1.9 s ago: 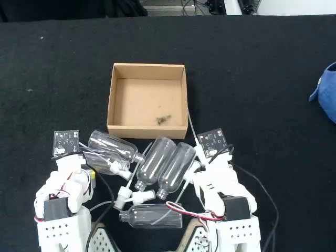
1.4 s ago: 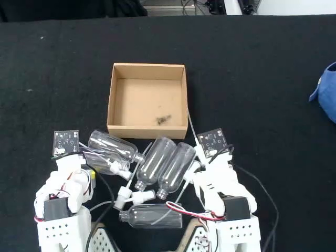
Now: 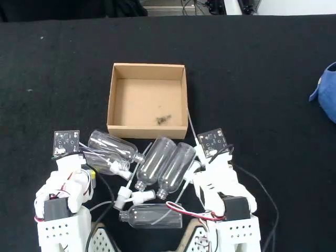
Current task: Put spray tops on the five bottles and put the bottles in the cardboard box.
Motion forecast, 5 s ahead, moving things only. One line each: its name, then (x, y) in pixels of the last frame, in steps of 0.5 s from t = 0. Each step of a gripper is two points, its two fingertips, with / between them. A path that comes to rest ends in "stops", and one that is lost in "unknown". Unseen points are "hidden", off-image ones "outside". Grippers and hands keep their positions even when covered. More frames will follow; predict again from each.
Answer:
clear plastic bottle: (102, 162) (98, 171) (96, 175) (96, 175) (96, 175) (94, 175) (93, 176) (63, 167) (30, 169) (36, 180) (35, 179)
left gripper: (84, 171)/(91, 171) (72, 171)/(80, 175) (66, 168)/(86, 185) (66, 163)/(87, 180) (71, 160)/(100, 160) (74, 165)/(104, 157) (78, 171)/(106, 163) (47, 155)/(75, 148) (10, 166)/(30, 146) (9, 173)/(35, 152) (13, 183)/(34, 164)

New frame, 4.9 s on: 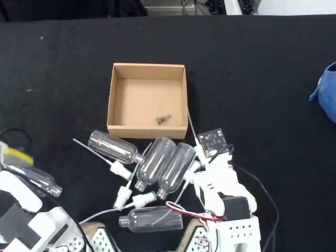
clear plastic bottle: (36, 180) (31, 179) (27, 178) (22, 177) (24, 179) (25, 180) (37, 186) (39, 185) (30, 175) (29, 167) (40, 163)
left gripper: (13, 184)/(33, 162) (14, 178)/(36, 172) (15, 173)/(38, 183) (16, 167)/(40, 193) (14, 171)/(37, 194) (13, 174)/(34, 195) (22, 181)/(48, 208) (27, 177)/(51, 202) (19, 176)/(45, 187) (19, 172)/(45, 174) (28, 164)/(55, 161)
right gripper: (197, 167)/(204, 165) (197, 167)/(204, 165) (197, 167)/(204, 165) (197, 167)/(204, 165) (197, 167)/(204, 165) (197, 167)/(204, 165) (197, 167)/(204, 165) (197, 167)/(204, 165) (199, 168)/(207, 164) (200, 166)/(209, 162) (197, 161)/(210, 156)

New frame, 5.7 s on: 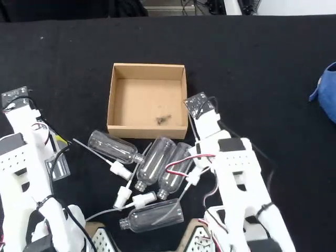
white spray top: (198, 144) (205, 141) (213, 139) (219, 137) (217, 138) (217, 138) (222, 131) (219, 130) (219, 130) (257, 129) (248, 142)
right gripper: (194, 154)/(211, 148) (203, 150)/(217, 145) (210, 147)/(223, 143) (215, 144)/(228, 141) (213, 146)/(228, 141) (213, 146)/(227, 141) (218, 139)/(232, 138) (215, 138)/(228, 135) (215, 139)/(228, 134) (248, 134)/(261, 139) (243, 137)/(260, 143)

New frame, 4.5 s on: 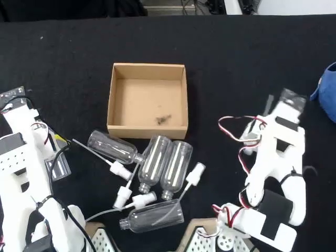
clear plastic bottle: (55, 155) (55, 155) (55, 155) (55, 156) (55, 158) (56, 159) (56, 160) (56, 160) (54, 148) (67, 132) (90, 119)
white spray top: (257, 129) (248, 142) (248, 142) (250, 141) (252, 140) (255, 139) (257, 138) (258, 139) hidden hidden hidden
left gripper: (42, 151)/(69, 142) (42, 151)/(69, 142) (42, 151)/(69, 142) (42, 151)/(69, 143) (43, 153)/(69, 145) (43, 154)/(70, 146) (43, 154)/(70, 146) (43, 154)/(70, 146) (41, 143)/(69, 135) (54, 127)/(84, 122) (78, 113)/(110, 112)
right gripper: (248, 134)/(261, 139) (243, 137)/(260, 143) (245, 148)/(252, 136) (246, 152)/(252, 136) (247, 149)/(256, 140) (248, 147)/(261, 143) (250, 147)/(263, 144) (250, 148)/(263, 144) (254, 124)/(268, 122) (230, 83)/(246, 82) (184, 42)/(205, 41)

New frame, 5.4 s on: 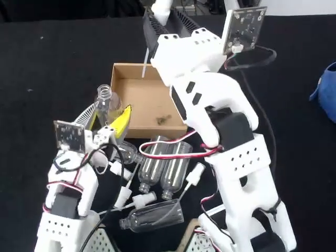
clear plastic bottle: (109, 108) (118, 108) (123, 109) (123, 109) (123, 109) (123, 110) (123, 110) (123, 110) (123, 111) (123, 111) (136, 117)
white spray top: (157, 24) (155, 23) (155, 25) (148, 31) (125, 41) (114, 46) (113, 50) (115, 66) (118, 88) (118, 92) (132, 98)
left gripper: (98, 102)/(130, 105) (105, 100)/(140, 104) (110, 99)/(146, 104) (110, 99)/(146, 105) (111, 101)/(146, 106) (111, 101)/(146, 107) (111, 101)/(146, 107) (111, 101)/(146, 107) (111, 101)/(146, 107) (111, 101)/(146, 107) (124, 106)/(158, 118)
right gripper: (147, 9)/(172, 9) (145, 9)/(170, 9) (144, 11)/(170, 10) (134, 20)/(162, 18) (110, 35)/(137, 30) (98, 42)/(125, 33) (97, 47)/(123, 35) (100, 64)/(123, 52) (102, 83)/(126, 66) (118, 107)/(140, 89) (129, 124)/(158, 100)

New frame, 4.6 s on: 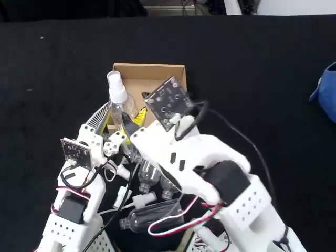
clear plastic bottle: (123, 111) (140, 118) (143, 119) (147, 120) (151, 120) (152, 122) (152, 121) (151, 121) (150, 121) stops
white spray top: (118, 92) (136, 99) (142, 100) (147, 100) (153, 100) (154, 102) (154, 101) (153, 101) (151, 102) (149, 102) (146, 101)
left gripper: (111, 101)/(146, 107) (128, 107)/(161, 120) (132, 109)/(165, 121) (136, 110)/(169, 123) (140, 111)/(173, 124) (142, 112)/(174, 125) (141, 111)/(174, 125) (141, 111)/(173, 127) (140, 111)/(172, 137) (139, 113)/(174, 146) (138, 114)/(175, 152)
right gripper: (122, 112)/(143, 93) (130, 127)/(162, 101) (132, 126)/(163, 103) (135, 125)/(165, 104) (137, 125)/(166, 106) (138, 126)/(167, 107) (137, 123)/(166, 103) (133, 129)/(161, 103) (136, 127)/(163, 108) stops

